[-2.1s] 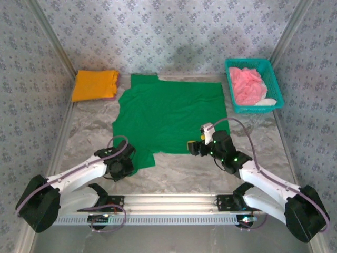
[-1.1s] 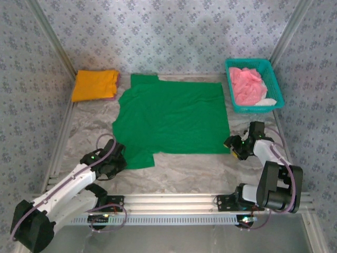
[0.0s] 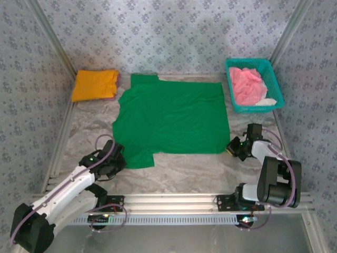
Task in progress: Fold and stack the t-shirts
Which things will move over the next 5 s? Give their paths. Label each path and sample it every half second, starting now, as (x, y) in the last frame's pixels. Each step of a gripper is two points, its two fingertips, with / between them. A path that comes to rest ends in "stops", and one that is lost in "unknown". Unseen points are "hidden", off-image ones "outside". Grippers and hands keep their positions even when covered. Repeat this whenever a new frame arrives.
green t-shirt: (168, 119) (168, 119) (169, 124) (170, 118) (170, 114) (171, 111) stops
robot's left gripper: (121, 165)/(121, 165) (118, 160)/(118, 160) (113, 164)/(113, 164) (116, 140)/(116, 140) (119, 122)/(119, 122) (123, 105)/(123, 105) (119, 104)/(119, 104) (116, 108)/(116, 108) (120, 112)/(120, 112) (122, 106)/(122, 106) (123, 101)/(123, 101)
robot's right gripper: (227, 149)/(228, 150) (230, 146)/(230, 147) (230, 154)/(230, 155) (232, 143)/(233, 143) (231, 133)/(231, 134) (231, 127)/(232, 127) (232, 118)/(232, 119) (232, 121)/(232, 122) (231, 124)/(231, 124) (229, 119)/(229, 120) (227, 114)/(228, 114)

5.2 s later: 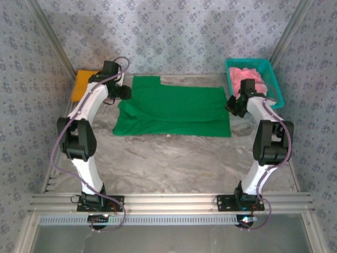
green t-shirt: (171, 110) (171, 110) (171, 110) (170, 111) (169, 119) stops
robot's left gripper: (119, 96)/(128, 96) (116, 101)/(125, 100) (127, 125)/(127, 125) (129, 130)/(130, 130) (127, 146)/(127, 146) (127, 124)/(128, 124) (130, 125)/(132, 125) (129, 129)/(131, 128) (126, 127)/(131, 126) (131, 133)/(138, 131) (137, 130)/(143, 128)
robot's right gripper: (227, 109)/(229, 110) (224, 105)/(225, 105) (214, 129)/(215, 129) (215, 130)/(215, 130) (217, 145)/(217, 145) (218, 136)/(219, 137) (214, 136)/(214, 137) (216, 121)/(216, 121) (217, 113)/(217, 113) (215, 117)/(216, 118) (215, 117)/(216, 117)

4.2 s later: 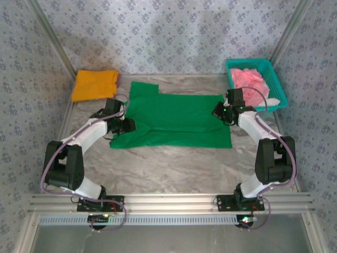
robot's left gripper: (127, 129)/(133, 127) (135, 129)/(142, 128) (139, 128)/(141, 128) (141, 119)/(141, 119) (131, 121)/(138, 120) (125, 126)/(133, 123) (132, 117)/(133, 117) (133, 108)/(139, 107) (134, 114)/(142, 113) (137, 126)/(145, 124) (142, 126)/(145, 125)
robot's right gripper: (215, 112)/(216, 113) (215, 117)/(216, 118) (216, 117)/(216, 117) (216, 116)/(217, 117) (212, 116)/(214, 117) (198, 115)/(205, 116) (194, 112)/(205, 111) (192, 113)/(204, 112) (192, 117)/(204, 116) (187, 118)/(199, 115) (189, 117)/(203, 114)

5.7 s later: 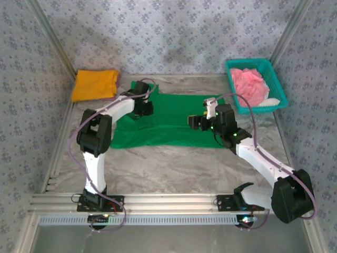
robot's left gripper: (148, 112)/(150, 112) (137, 121)/(144, 120) (138, 127)/(143, 126) (145, 118)/(145, 118) (138, 127)/(144, 126) (141, 126)/(142, 125) (143, 120)/(143, 120) (142, 111)/(148, 110) (127, 103)/(137, 101) (125, 132)/(133, 129) (121, 141)/(129, 138)
robot's right gripper: (190, 117)/(204, 114) (191, 117)/(206, 113) (181, 125)/(195, 117) (181, 125)/(195, 116) (181, 125)/(195, 116) (178, 129)/(191, 119) (177, 129)/(191, 119) (179, 128)/(192, 118) (204, 112)/(214, 113) (217, 128)/(217, 129) (222, 141)/(222, 141)

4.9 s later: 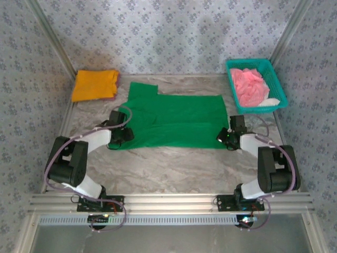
green t-shirt: (168, 120) (166, 122) (165, 123) (165, 123) (165, 125) (166, 135) stops
robot's left gripper: (122, 139)/(130, 136) (118, 145)/(126, 141) (118, 145)/(127, 141) (120, 136)/(128, 132) (125, 138)/(132, 134) (124, 152)/(132, 148) (111, 95)/(120, 91) (116, 100)/(125, 96) (121, 103)/(130, 100) (121, 101)/(128, 99) (119, 97)/(128, 95)
robot's right gripper: (221, 138)/(221, 138) (224, 125)/(226, 127) (216, 122)/(221, 125) (206, 127)/(207, 127) (203, 139)/(204, 139) (212, 151)/(212, 151) (206, 109)/(207, 110) (197, 102)/(202, 104) stops

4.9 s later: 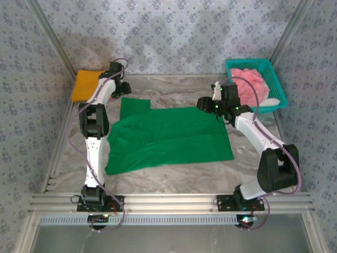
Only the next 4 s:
green t-shirt: (166, 137) (166, 137) (166, 136) (165, 135) (164, 133) (164, 132) (164, 129) (164, 126) (165, 125)
robot's left gripper: (119, 94)/(128, 92) (120, 99)/(127, 97) (128, 96)/(128, 96) (125, 87)/(125, 87) (124, 82)/(124, 82) (121, 93)/(121, 93) (122, 92)/(122, 92) (124, 80)/(124, 80) (123, 88)/(123, 88)
robot's right gripper: (198, 103)/(204, 104) (198, 104)/(204, 105) (205, 102)/(211, 104) (211, 95)/(217, 97) (212, 100)/(219, 102) (210, 102)/(217, 104) (213, 101)/(213, 102) (214, 90)/(214, 90) (217, 87)/(217, 88)

